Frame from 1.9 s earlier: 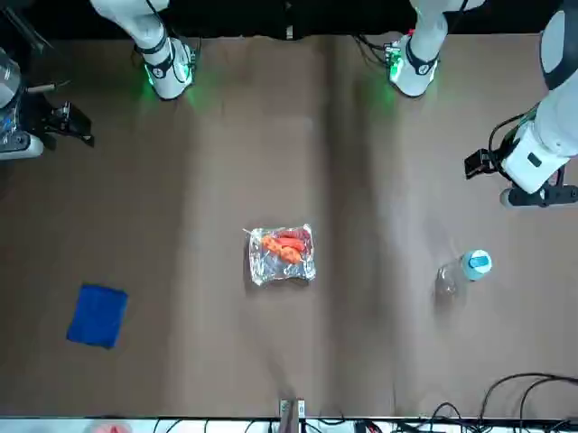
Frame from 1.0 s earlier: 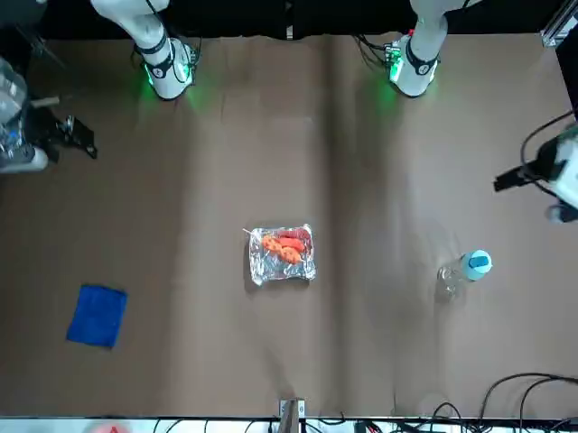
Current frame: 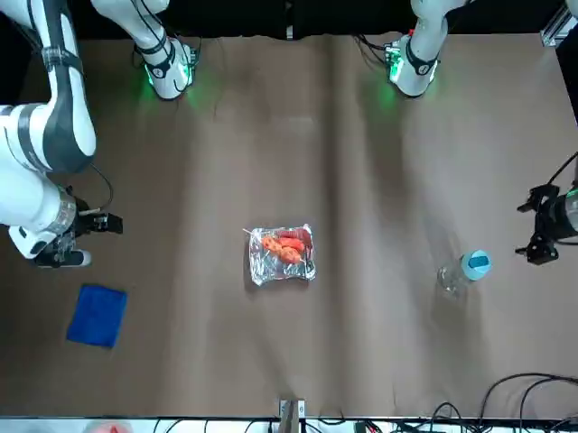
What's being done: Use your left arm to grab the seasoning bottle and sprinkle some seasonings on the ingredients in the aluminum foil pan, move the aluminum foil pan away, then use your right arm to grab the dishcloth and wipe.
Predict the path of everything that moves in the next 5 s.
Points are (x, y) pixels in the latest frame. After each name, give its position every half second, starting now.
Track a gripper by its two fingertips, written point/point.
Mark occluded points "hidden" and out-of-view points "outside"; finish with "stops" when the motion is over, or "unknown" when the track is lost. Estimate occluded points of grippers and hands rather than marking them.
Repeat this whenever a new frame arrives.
left gripper: (121, 233)/(120, 221) (125, 247)/(124, 236) (126, 262)/(126, 251) (129, 272)/(128, 262) (129, 271)/(128, 262) (125, 264)/(124, 254) (110, 217)/(109, 204) (105, 194)/(102, 181) (101, 181)/(98, 167) stops
right gripper: (518, 209)/(517, 252) (500, 234)/(508, 276) (491, 248)/(500, 288) (481, 252)/(490, 290) (475, 253)/(482, 286) (469, 255)/(474, 283) (469, 256)/(475, 281) (470, 256)/(477, 280) (469, 258)/(475, 280) (467, 259)/(473, 281) (465, 261)/(472, 282)

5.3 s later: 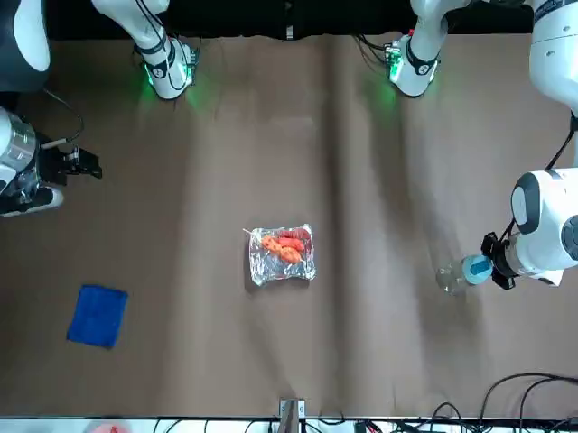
clear seasoning bottle with blue cap: (464, 274) (463, 274) (457, 264) (416, 248) (379, 235) (364, 245) (353, 249) (339, 249) (334, 248) (330, 250) (327, 251)
right gripper: (464, 262)/(471, 282) (463, 262)/(470, 283) (458, 250)/(466, 272) (412, 238)/(428, 252) (370, 229)/(392, 234) (355, 243)/(376, 237) (344, 247)/(366, 242) (332, 250)/(354, 241) (327, 250)/(349, 240) (323, 251)/(344, 241) (319, 252)/(340, 242)

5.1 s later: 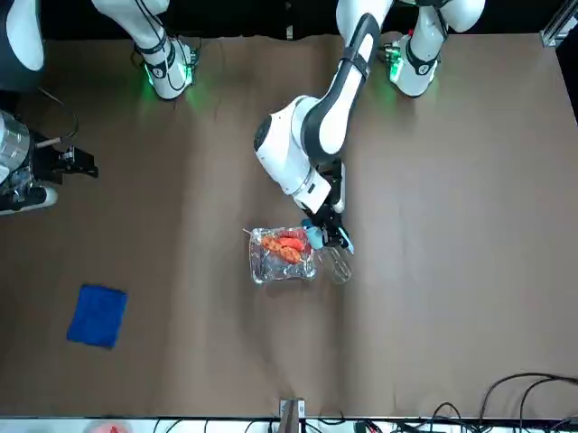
clear seasoning bottle with blue cap: (326, 252) (324, 253) (322, 253) (321, 254) (323, 250) (334, 242) (372, 238) (390, 242) (408, 247) (421, 251) (419, 253)
right gripper: (319, 253)/(340, 243) (316, 254)/(337, 244) (314, 254)/(335, 244) (313, 254)/(334, 244) (315, 250)/(336, 242) (325, 239)/(348, 239) (368, 226)/(386, 244) (388, 231)/(401, 250) (408, 235)/(417, 255) (424, 239)/(429, 260) (422, 240)/(428, 263)

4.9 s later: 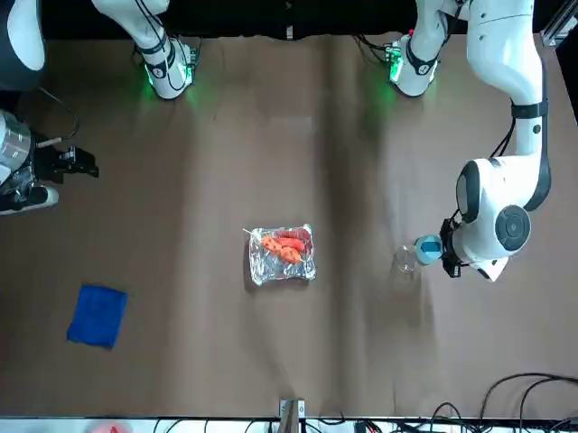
aluminum foil pan with food: (282, 255) (282, 255) (282, 255) (282, 255) (282, 255) (282, 255) (282, 256) (282, 256) (283, 256) (281, 245) (279, 232)
left gripper: (98, 177)/(94, 162) (100, 176)/(97, 161) (103, 174)/(100, 159) (106, 173)/(102, 158) (106, 173)/(102, 158) (106, 173)/(102, 158) (108, 198)/(105, 183) (110, 229)/(108, 215) (113, 260)/(112, 247) (109, 282)/(114, 268) (104, 303)/(116, 287)
right gripper: (421, 242)/(427, 263) (431, 232)/(437, 261) (441, 222)/(446, 258) (442, 212)/(445, 252) (406, 200)/(405, 237) (356, 216)/(358, 251) (335, 226)/(339, 253) (320, 234)/(326, 252) (306, 242)/(313, 252) (303, 233)/(309, 240) (301, 221)/(307, 226)

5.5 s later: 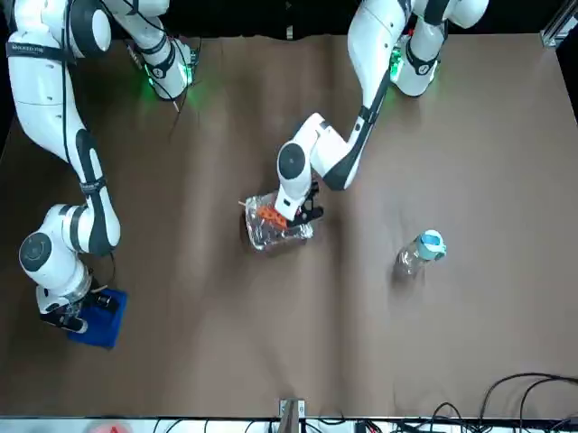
aluminum foil pan with food: (277, 219) (269, 184) (276, 168) stops
blue dishcloth: (98, 316) (97, 316) (96, 317) (94, 318) (134, 297) (185, 270) (231, 251) (251, 250) (264, 244) (271, 246) (277, 248)
left gripper: (100, 323)/(117, 305) (100, 325)/(120, 307) (102, 319)/(116, 308) (104, 313)/(109, 309) (141, 293)/(146, 288) (187, 268)/(192, 263) (236, 248)/(241, 243) (256, 246)/(262, 242) (268, 243)/(275, 240) (275, 244)/(281, 241) (281, 245)/(287, 243)
right gripper: (299, 209)/(304, 214) (291, 178)/(296, 181) (297, 167)/(302, 170) (298, 168)/(308, 171) (326, 201)/(346, 206) (360, 235)/(385, 244) (405, 216)/(410, 229) (436, 191)/(440, 206) (452, 167)/(453, 186) (456, 162)/(456, 181) (458, 160)/(458, 180)

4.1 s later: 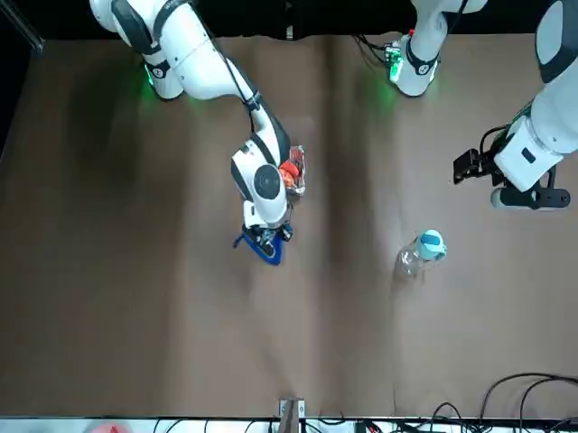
blue dishcloth: (266, 244) (272, 246) (273, 252) (246, 275) (284, 243) (265, 255) (246, 268) (190, 279) (135, 290) (92, 301) (126, 297)
left gripper: (270, 243)/(276, 240) (276, 244)/(282, 241) (277, 249)/(283, 246) (251, 272)/(257, 269) (286, 239)/(293, 236) (268, 251)/(274, 249) (249, 263)/(256, 261) (192, 277)/(197, 273) (137, 287)/(141, 281) (96, 289)/(99, 281) (131, 290)/(136, 282)
right gripper: (454, 164)/(455, 183) (456, 162)/(457, 181) (458, 160)/(458, 180) (458, 160)/(458, 180) (458, 160)/(458, 180) (458, 160)/(458, 180) (458, 160)/(458, 180) (458, 160)/(458, 180) (459, 161)/(459, 180) (462, 163)/(462, 182) (467, 163)/(467, 183)

